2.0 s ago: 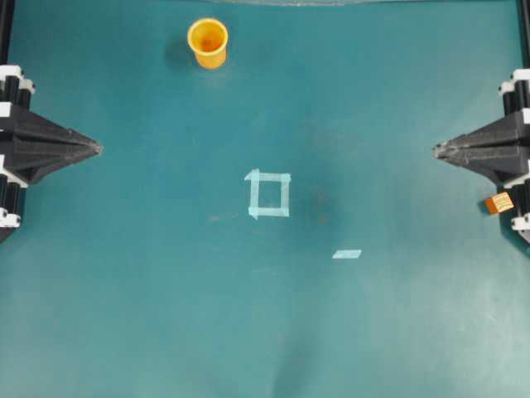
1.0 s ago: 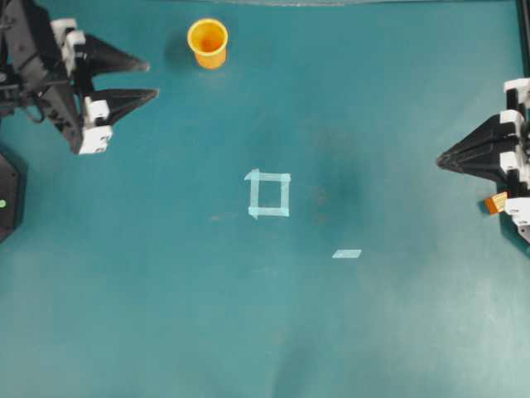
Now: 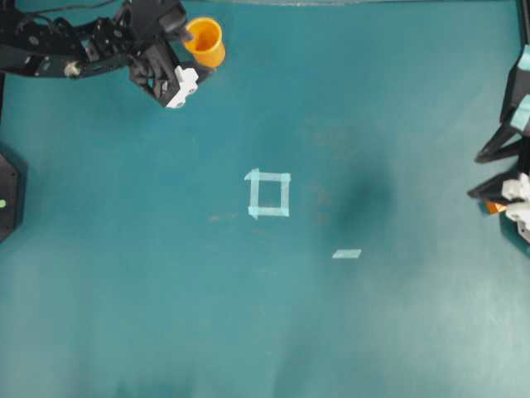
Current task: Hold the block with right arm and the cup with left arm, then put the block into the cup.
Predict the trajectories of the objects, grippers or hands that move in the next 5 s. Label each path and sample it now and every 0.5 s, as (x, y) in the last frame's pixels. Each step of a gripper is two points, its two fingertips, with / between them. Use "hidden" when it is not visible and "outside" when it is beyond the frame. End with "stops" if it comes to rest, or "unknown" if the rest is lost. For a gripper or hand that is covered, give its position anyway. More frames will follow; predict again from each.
orange plastic cup: (205, 41) (205, 47) (208, 50) (220, 55) (234, 64) (249, 73) (292, 134) (316, 165) stops
robot's left gripper: (194, 30)/(220, 73) (203, 23)/(228, 69) (181, 8)/(209, 49) (206, 31)/(231, 74) (225, 32)/(248, 74) (242, 50)/(258, 85) (304, 129)/(308, 173) (325, 149)/(327, 195) stops
robot's right gripper: (468, 203)/(479, 151) (467, 213)/(477, 159) (467, 214)/(478, 160) (469, 214)/(480, 161) (468, 214)/(479, 161) (471, 213)/(487, 162) (499, 229)/(510, 178) (505, 226)/(510, 176) (503, 226)/(507, 177) (493, 228)/(497, 179) (492, 230)/(496, 182)

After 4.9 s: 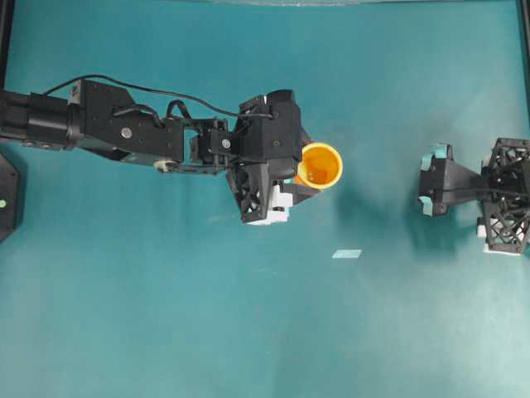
small orange block: hidden hidden hidden (324, 157) (320, 142) (322, 142) (320, 150) (318, 160) stops
robot's right gripper: (488, 231)/(492, 182) (494, 224)/(497, 188) (381, 228)/(384, 189) (313, 179)/(321, 136) (309, 163)/(318, 121) (312, 164)/(321, 123) (311, 171)/(323, 115) stops

